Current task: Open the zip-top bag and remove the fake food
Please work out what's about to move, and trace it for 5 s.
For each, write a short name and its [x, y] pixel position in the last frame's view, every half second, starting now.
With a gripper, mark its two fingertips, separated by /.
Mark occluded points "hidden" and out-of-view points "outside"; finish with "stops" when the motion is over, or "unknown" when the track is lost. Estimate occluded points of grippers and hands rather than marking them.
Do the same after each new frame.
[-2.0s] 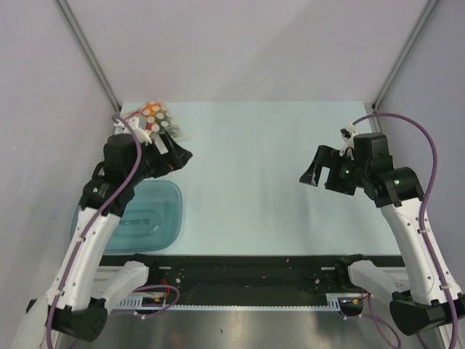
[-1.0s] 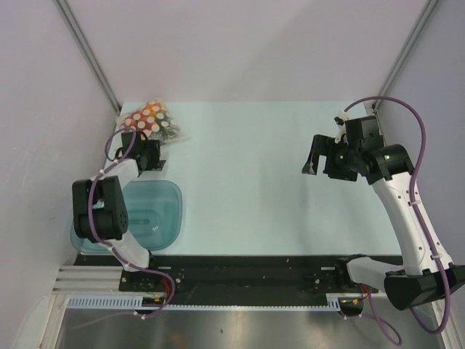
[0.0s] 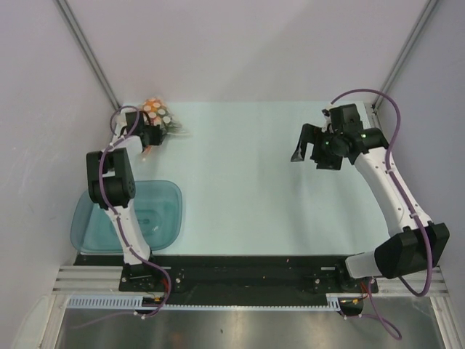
clear polka-dot zip-top bag: [155, 125] [201, 138] [259, 163] [257, 163] [257, 163] [258, 163] [258, 162] [256, 169] [262, 171] stops
orange fake peach: [146, 143] [185, 155] [236, 174] [237, 174] [237, 174] [239, 174] [250, 173] [250, 179] stops
fake pineapple: [159, 115] [208, 131] [273, 159] [272, 159] [273, 159] [273, 158] [272, 153] [270, 161] [275, 165] stops
bunch of red fake berries: [145, 122] [192, 133] [254, 152] [252, 153] [252, 153] [252, 153] [251, 156] [245, 164] [246, 169] stops
robot's left gripper: [167, 133]/[167, 133] [218, 149]/[218, 149] [255, 186]/[269, 176] [218, 170]/[229, 168] [209, 188]/[219, 185] [221, 185]/[222, 184] [237, 188]/[237, 188] [240, 191]/[240, 191] stops
robot's right gripper: [293, 159]/[317, 166] [279, 168]/[303, 168] [286, 185]/[307, 194] [286, 187]/[307, 196] [287, 190]/[308, 197] [283, 192]/[304, 199] [263, 206]/[285, 198] [255, 200]/[269, 183] [248, 205]/[255, 187] [244, 201]/[247, 187] [242, 193]/[243, 190]

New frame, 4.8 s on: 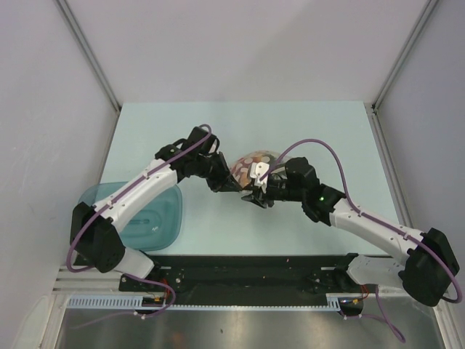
clear polka-dot zip-top bag: [262, 172] [262, 172] [259, 172] [256, 173] [255, 177] [254, 180] [253, 180] [251, 180] [251, 181] [251, 184] [251, 187]
orange fake peach: [251, 180] [257, 181] [258, 180] [256, 179] [256, 183] [255, 186] [255, 186] [255, 186] [252, 186] [245, 184] [238, 182]
fake pineapple: [275, 165] [276, 164] [271, 163] [266, 163] [263, 166] [260, 169] [260, 169] [259, 169] [259, 173] [260, 183] [262, 193]
bunch of red fake berries: [246, 171] [245, 175] [245, 180] [246, 184] [246, 190] [246, 194] [246, 195] [245, 196] [244, 195] [242, 195] [240, 195]
robot's left gripper: [242, 190]/[242, 190] [236, 181]/[236, 181] [238, 173]/[241, 171] [233, 174]/[241, 181] [249, 167]/[255, 177] [235, 171]/[245, 187] [243, 179]/[251, 194] [257, 183]/[257, 183] [248, 179]/[248, 179] [225, 171]/[225, 171] [219, 168]/[219, 168]
robot's right gripper: [241, 198]/[243, 189] [249, 185]/[249, 185] [260, 185]/[261, 184] [256, 173]/[256, 173] [253, 177]/[253, 177] [252, 177]/[252, 177] [251, 177]/[251, 177] [252, 175]/[252, 174] [253, 174]/[253, 174] [275, 166]/[275, 166] [297, 184]/[297, 184]

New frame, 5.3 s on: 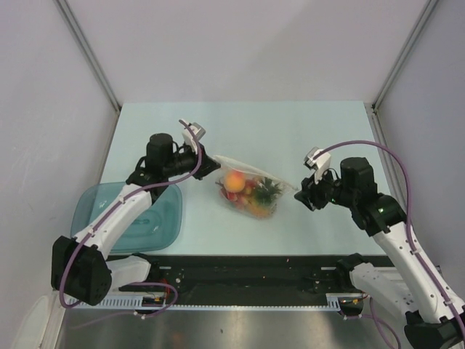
clear polka-dot zip-top bag: [251, 188] [251, 188] [251, 189] [251, 190] [251, 190] [252, 193] [254, 194] [256, 194] [257, 197] [259, 201] [260, 204]
orange fake peach: [234, 181] [232, 183] [232, 185] [231, 187] [231, 187] [232, 187] [235, 187] [239, 186] [243, 186] [247, 185] [251, 185]
fake pineapple: [262, 199] [262, 200] [262, 200] [262, 201] [262, 201] [264, 203] [266, 203] [269, 203] [270, 207] [269, 212] [268, 217]
bunch of red fake berries: [238, 195] [238, 196] [238, 197] [238, 198] [238, 198] [239, 198] [242, 197] [246, 197] [248, 197] [250, 198] [252, 198]
robot's left gripper: [220, 165]/[220, 165] [219, 168]/[219, 168] [218, 170]/[218, 170] [217, 173]/[217, 173] [217, 174]/[217, 174] [212, 166]/[215, 168] [218, 143]/[224, 144] [243, 176]/[249, 179] [240, 180]/[245, 181] [232, 178]/[252, 184] [240, 178]/[259, 185]
robot's right gripper: [295, 195]/[302, 187] [260, 176]/[272, 162] [245, 180]/[255, 166] [244, 170]/[255, 157] [250, 174]/[256, 166] [256, 177]/[256, 177] [261, 172]/[261, 172] [255, 172]/[255, 172] [254, 172]/[254, 172] [257, 175]/[257, 175] [264, 179]/[264, 179]

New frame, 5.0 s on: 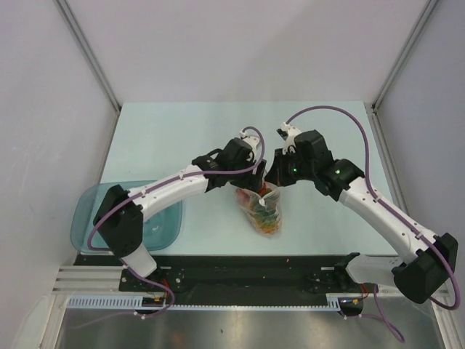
orange fake peach: [251, 185] [253, 177] [254, 170] [202, 171] [163, 213] [167, 220] [165, 212] stops
robot's left gripper: [242, 179]/[260, 185] [247, 179]/[260, 184] [247, 167]/[261, 173] [186, 169]/[204, 168] [153, 216]/[168, 208] [156, 227]/[176, 214] [173, 194]/[186, 183] [249, 163]/[258, 165] [268, 177]/[272, 179] [270, 193]/[281, 202] [272, 203]/[278, 208]
robot's right gripper: [266, 178]/[266, 178] [270, 177]/[270, 177] [273, 177]/[273, 177] [274, 177]/[274, 177] [275, 177]/[275, 177] [276, 178]/[276, 178] stops

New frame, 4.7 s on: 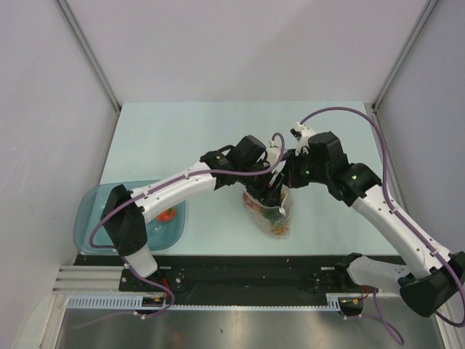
clear polka-dot zip-top bag: [269, 204] [269, 202] [265, 187] [267, 195] [269, 198] [270, 194] [270, 193] [270, 193] [270, 193] [270, 193] [268, 197]
fake pineapple: [276, 218] [275, 212] [265, 188] [264, 174] [264, 164] [207, 150] [155, 207] [153, 228] [158, 228] stops
bunch of red fake berries: [258, 201] [258, 199] [260, 194] [267, 203] [267, 203] [267, 202] [267, 201] [267, 201] [267, 201] [267, 201] [272, 204]
robot's left gripper: [269, 197]/[281, 207] [273, 199]/[273, 199] [261, 173]/[261, 173] [267, 155]/[267, 155] [265, 156]/[265, 156] [206, 132]/[206, 132] [147, 190]/[147, 190] [151, 213]/[159, 209] [162, 197]/[184, 184] [250, 152]/[257, 153] [271, 162]/[271, 162]

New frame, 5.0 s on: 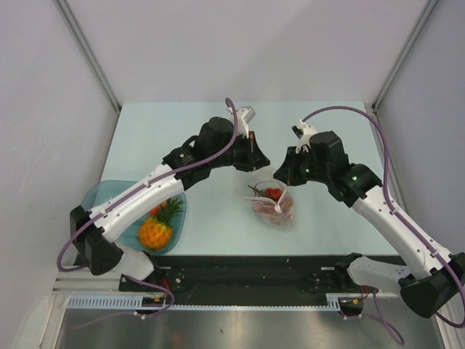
clear polka-dot zip-top bag: [268, 197] [264, 200] [264, 198] [263, 201] [262, 203] [264, 205] [265, 206] [264, 209] [267, 209] [275, 195] [282, 189]
bunch of red fake berries: [272, 204] [269, 208] [267, 209] [264, 212] [263, 212] [263, 210] [263, 204] [263, 188] [250, 147] [160, 154] [137, 218]
robot's left gripper: [269, 162]/[269, 162] [262, 178]/[262, 178] [253, 194]/[259, 195] [243, 192]/[259, 195] [252, 186]/[262, 187] [263, 185]/[263, 185] [268, 180]/[268, 180] [270, 168]/[270, 168] [249, 121]/[249, 121] [141, 131]/[141, 131] [118, 202]/[120, 201]
robot's right gripper: [275, 175]/[275, 175] [273, 175]/[273, 175] [273, 175]/[273, 175] [273, 178]/[273, 178] [272, 183]/[272, 183] [274, 185]/[274, 185] [279, 182]/[279, 182] [281, 182]/[281, 182] [282, 181]/[282, 181] [290, 172]/[290, 172] [293, 166]/[293, 166]

